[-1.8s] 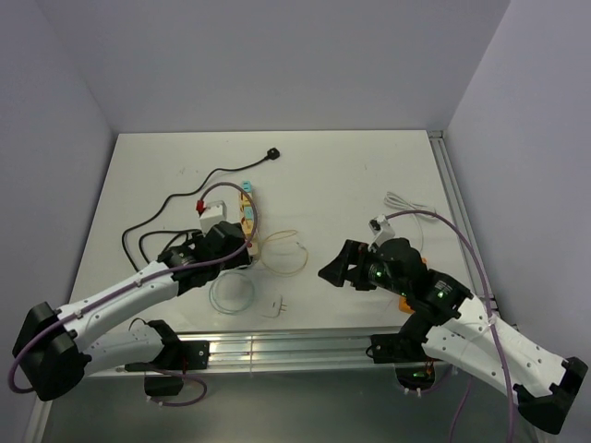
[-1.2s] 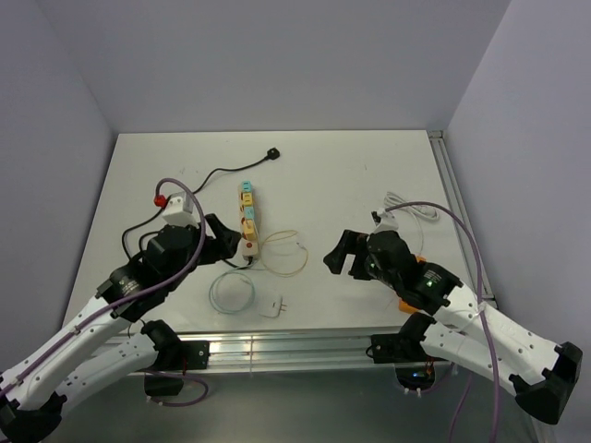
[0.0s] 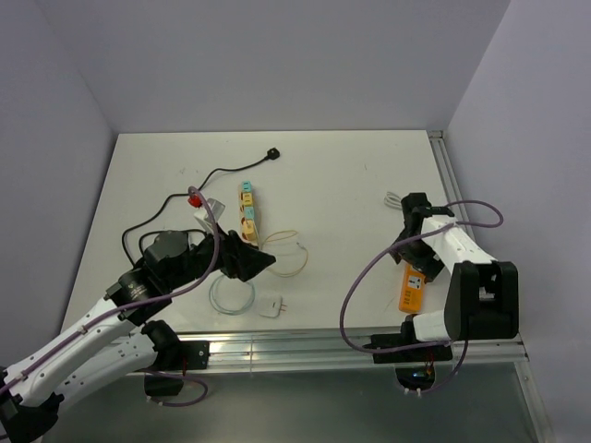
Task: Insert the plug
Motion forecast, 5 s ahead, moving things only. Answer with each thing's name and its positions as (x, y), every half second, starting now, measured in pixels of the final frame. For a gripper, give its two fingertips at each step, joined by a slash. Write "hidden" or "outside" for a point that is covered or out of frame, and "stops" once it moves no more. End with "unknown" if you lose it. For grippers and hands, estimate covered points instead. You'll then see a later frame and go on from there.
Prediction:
white plug adapter: (272, 306) (272, 306) (272, 306) (272, 306) (272, 306) (272, 306) (272, 306) (272, 306) (273, 306) (278, 306) (288, 309)
orange power strip: (413, 283) (398, 278) (373, 261) (357, 251) stops
robot's left gripper: (258, 248)/(274, 257) (259, 250)/(275, 259) (252, 257)/(270, 261) (247, 286)/(268, 284) (250, 299)/(270, 289) (245, 311)/(269, 291) (256, 300)/(282, 287) (259, 288)/(276, 288) (259, 292)/(280, 295) (265, 298)/(284, 302) (274, 296)/(289, 299)
robot's right gripper: (401, 263)/(427, 282) (389, 268)/(410, 279) (343, 247)/(372, 258) (341, 246)/(369, 257) (346, 258)/(370, 269) (347, 261)/(371, 272) (348, 263)/(372, 273) (346, 265)/(371, 275) stops

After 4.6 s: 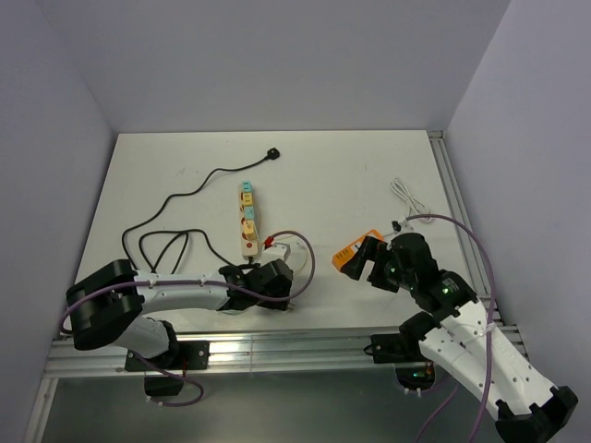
white plug adapter: (280, 305) (291, 310) (293, 310) (293, 310) (292, 311) (289, 315) (287, 315) (290, 305) (292, 294) stops
robot's left gripper: (271, 296)/(288, 300) (278, 296)/(284, 297) (283, 283)/(283, 283) (267, 279)/(267, 279) (263, 285)/(263, 285) (260, 287)/(260, 287) (262, 290)/(262, 290) (265, 295)/(278, 299) (280, 296)/(295, 300) (296, 301)/(299, 302) (295, 301)/(297, 303)
robot's right gripper: (342, 269)/(369, 277) (341, 266)/(367, 275) (321, 269)/(343, 273) (303, 292)/(324, 295) (294, 303)/(307, 305) (295, 306)/(299, 307) (296, 306)/(296, 306) (300, 297)/(300, 297) (304, 286)/(304, 286) (307, 288)/(312, 287) (303, 300)/(309, 293)

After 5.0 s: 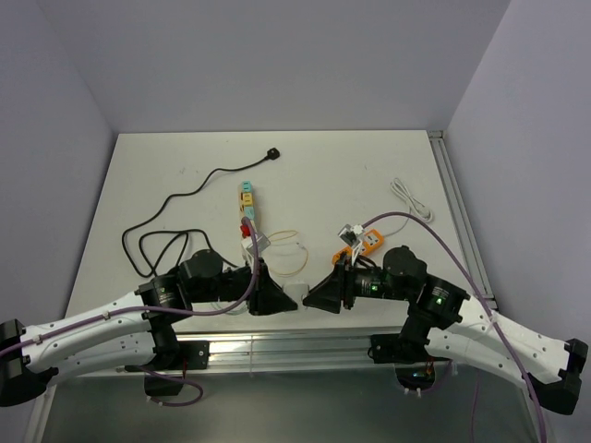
robot's right gripper: (302, 301)/(308, 294) (300, 306)/(302, 302) (305, 310)/(304, 305) (309, 313)/(310, 296) (294, 302)/(295, 293) (295, 300)/(295, 295) (294, 291)/(295, 287) (296, 294)/(297, 285) (293, 291)/(293, 288) (292, 289)/(292, 286) (292, 285)/(292, 282)

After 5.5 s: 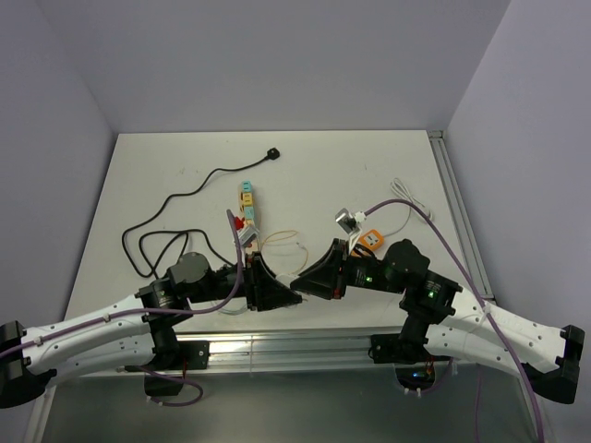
white plug adapter: (287, 289) (287, 287) (301, 261) hidden hidden hidden hidden hidden hidden hidden hidden
orange power strip: (357, 251) (357, 251) (357, 251) (357, 251) (357, 251) (357, 251) (357, 251) (357, 251) (357, 249) (354, 248) (345, 252)
robot's left gripper: (300, 293)/(301, 296) (297, 293)/(299, 296) (302, 271)/(305, 274) (335, 248)/(339, 251) (354, 234)/(357, 238) (351, 235)/(353, 239) (354, 245)/(357, 249) (359, 248)/(361, 252) (358, 248)/(361, 252) (354, 245)/(356, 249) (344, 250)/(346, 255)
robot's right gripper: (291, 283)/(292, 280) (296, 284)/(303, 274) (348, 268)/(357, 272) (362, 286)/(362, 286) (377, 289)/(377, 289) (384, 293)/(384, 293) stops

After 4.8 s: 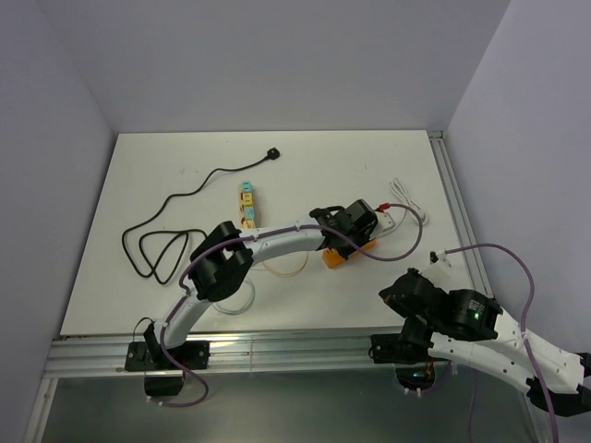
orange power strip: (349, 249) (338, 257) (332, 261) stops
bundled white cord: (408, 202) (402, 209) (398, 212) stops
robot's left gripper: (348, 248)/(350, 252) (333, 258)/(335, 262) (332, 260)/(335, 264) (331, 257)/(336, 265) (330, 253)/(338, 266) (328, 251)/(337, 264) (327, 249)/(337, 262) (331, 254)/(334, 258) (332, 256)/(335, 260) (326, 255)/(335, 267) (318, 240)/(338, 263)
robot's right gripper: (383, 293)/(383, 293) (382, 292)/(382, 292) (382, 292)/(382, 292) (382, 291)/(382, 291) (380, 291)/(380, 291) (380, 291)/(380, 291) (380, 291)/(380, 291) (380, 291)/(380, 291) (380, 291)/(380, 291) (373, 290)/(373, 290) (362, 286)/(375, 293)

